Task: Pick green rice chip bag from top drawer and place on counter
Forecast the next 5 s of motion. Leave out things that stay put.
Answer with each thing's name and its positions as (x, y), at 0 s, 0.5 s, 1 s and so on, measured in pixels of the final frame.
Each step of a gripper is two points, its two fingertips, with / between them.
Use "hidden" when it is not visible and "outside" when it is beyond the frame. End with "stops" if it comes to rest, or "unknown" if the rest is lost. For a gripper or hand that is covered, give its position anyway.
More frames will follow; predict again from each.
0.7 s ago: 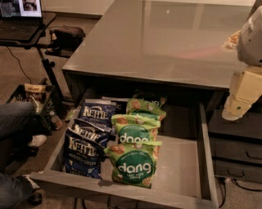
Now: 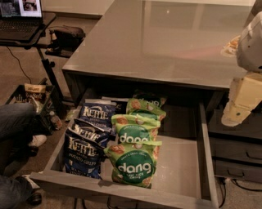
green dang rice chip bag: (133, 164) (133, 164) (133, 164) (133, 164) (133, 164) (133, 164) (133, 164) (133, 166) (133, 167) (135, 165) (144, 156)
robot gripper: (228, 124)/(223, 53) (214, 140)/(209, 70) (200, 157)/(195, 87) (183, 172)/(179, 104) (160, 187)/(159, 121) (150, 187)/(152, 124) (141, 187)/(145, 127) (139, 175)/(141, 141) (137, 164)/(137, 156) (139, 161)/(140, 157) (150, 153)/(150, 149)

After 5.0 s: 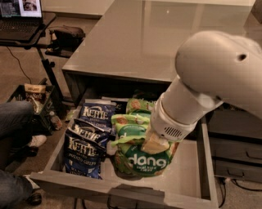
green dang rice chip bag: (144, 156) (157, 136) (163, 116) (165, 96) (167, 76) (166, 64) (166, 51) (162, 45) (158, 39) (155, 37) (153, 36)
robot gripper: (150, 153)/(150, 149) (162, 133)/(163, 129) (167, 112)/(167, 108) (168, 90)/(168, 86) (169, 68)/(169, 64) (169, 55)/(169, 51) (169, 42)/(169, 39) (164, 36)/(165, 33) (160, 31)/(161, 28) (155, 31)/(156, 28) (153, 29)/(154, 27)

